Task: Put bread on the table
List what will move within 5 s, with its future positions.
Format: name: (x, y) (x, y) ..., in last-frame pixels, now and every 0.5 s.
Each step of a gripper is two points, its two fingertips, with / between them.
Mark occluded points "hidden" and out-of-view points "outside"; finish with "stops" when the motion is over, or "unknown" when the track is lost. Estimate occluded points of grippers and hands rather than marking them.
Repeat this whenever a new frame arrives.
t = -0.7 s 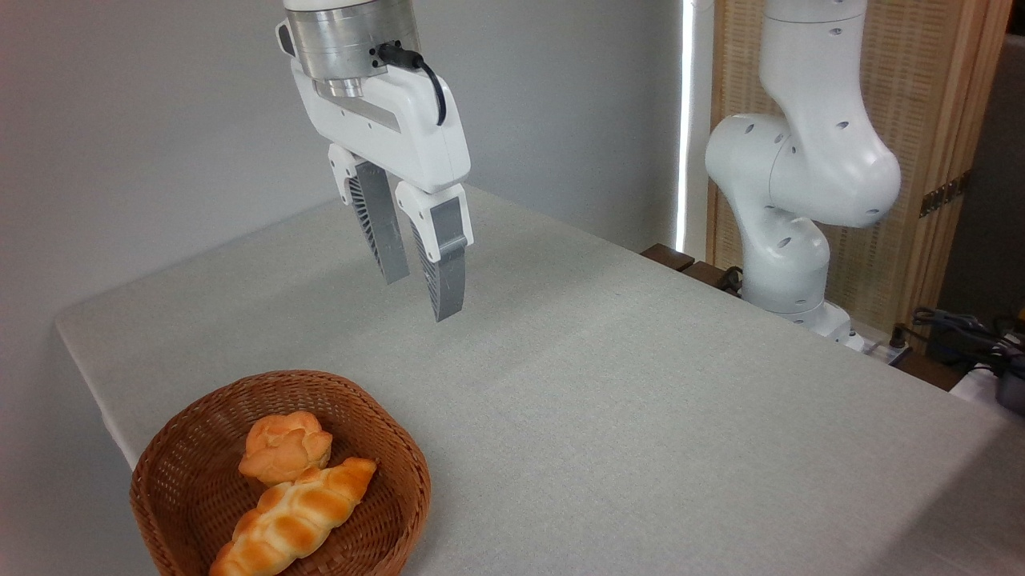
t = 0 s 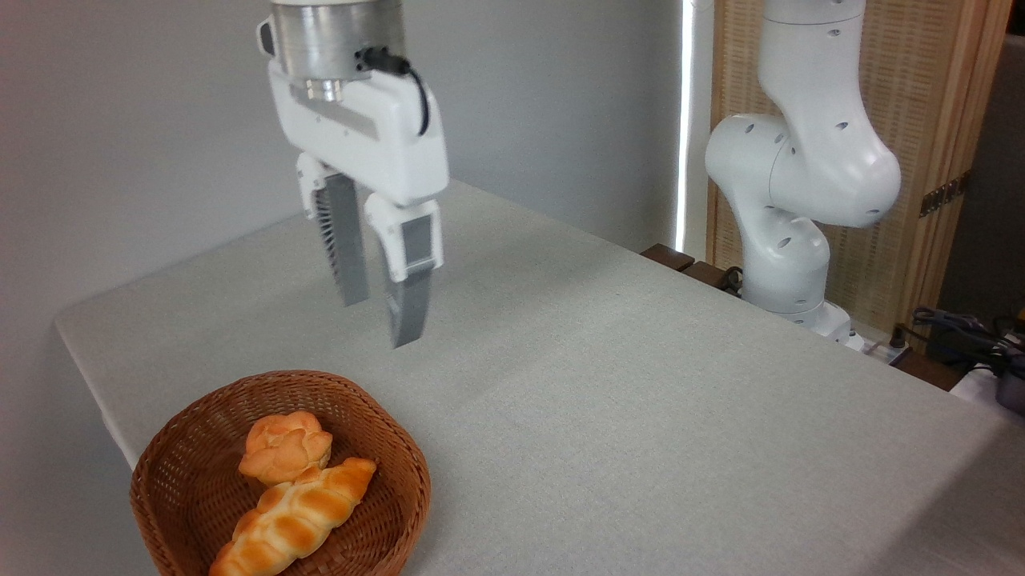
round bread roll: (287, 448) (288, 441) (290, 433) (292, 426) (289, 421) (307, 397) (395, 317) (432, 330) (446, 346) (460, 362) (463, 365)
robot gripper: (356, 301)/(407, 341) (333, 346)/(369, 386) (311, 391)/(331, 431) (288, 437)/(293, 477) (280, 428)/(283, 464) (292, 402)/(297, 434) (375, 327)/(393, 354) (406, 333)/(427, 360) (384, 310)/(416, 343) (363, 286)/(404, 327) (373, 275)/(419, 315)

